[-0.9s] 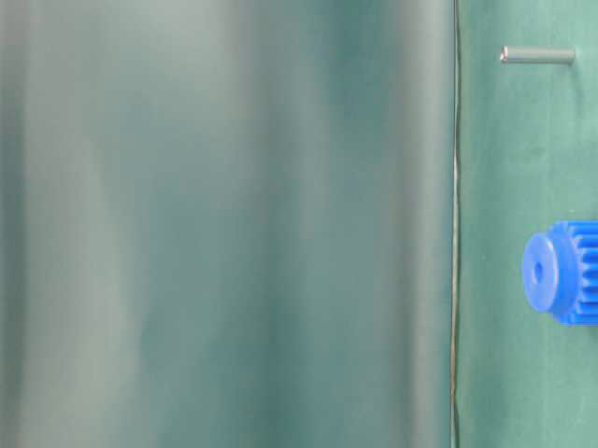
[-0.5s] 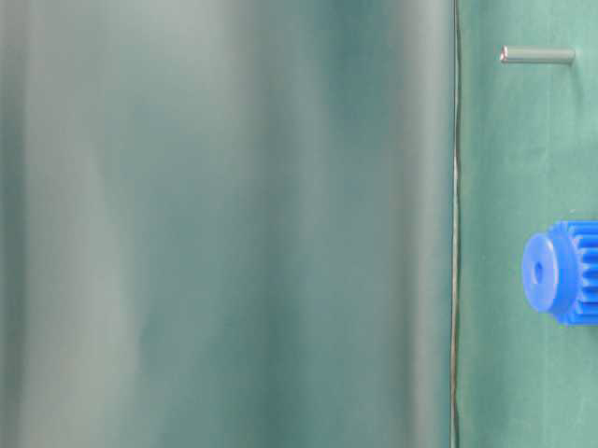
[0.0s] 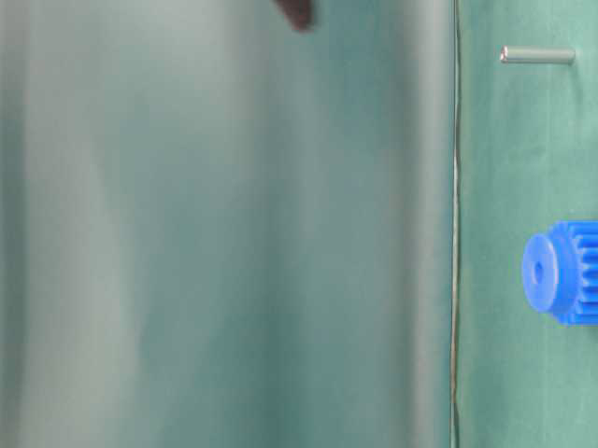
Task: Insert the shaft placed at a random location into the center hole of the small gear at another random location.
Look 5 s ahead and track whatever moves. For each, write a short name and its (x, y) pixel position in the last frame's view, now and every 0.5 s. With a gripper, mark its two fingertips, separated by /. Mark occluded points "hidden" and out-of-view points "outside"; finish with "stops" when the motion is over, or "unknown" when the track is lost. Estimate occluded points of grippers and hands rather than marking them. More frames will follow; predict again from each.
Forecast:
silver metal shaft: (537, 55) (537, 55) (537, 55) (535, 55) (497, 63) (486, 129) (476, 195) (477, 252) (489, 279) (501, 280) (499, 280)
black robot gripper: (306, 27)/(292, 17) (479, 62)/(456, 56) (517, 64)/(489, 56) (505, 63)/(497, 60) (465, 70)/(458, 67) (452, 136)/(446, 133) (440, 203)/(434, 199) (440, 261)/(435, 256) (452, 290)/(447, 284) (464, 293)/(459, 287) (464, 294)/(458, 288)

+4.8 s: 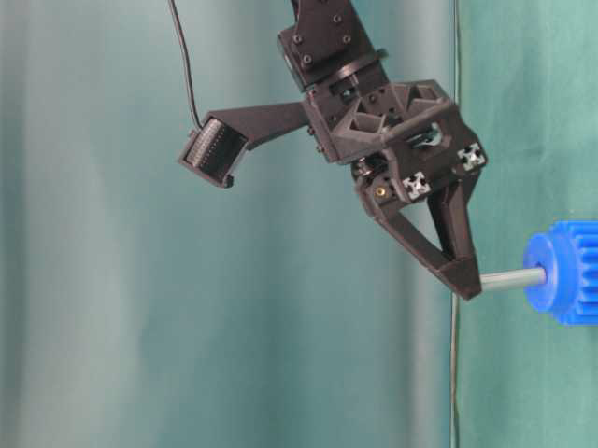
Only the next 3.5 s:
silver metal shaft: (507, 280) (487, 279) (502, 278) (534, 274) (554, 272) (560, 272) (563, 272) (565, 273)
black robot gripper: (472, 295)/(466, 289) (452, 292)/(447, 287) (468, 291)/(461, 286) (500, 286)/(491, 281) (520, 282)/(511, 279) (511, 284)/(495, 277) (494, 288)/(471, 275) (478, 291)/(446, 273)

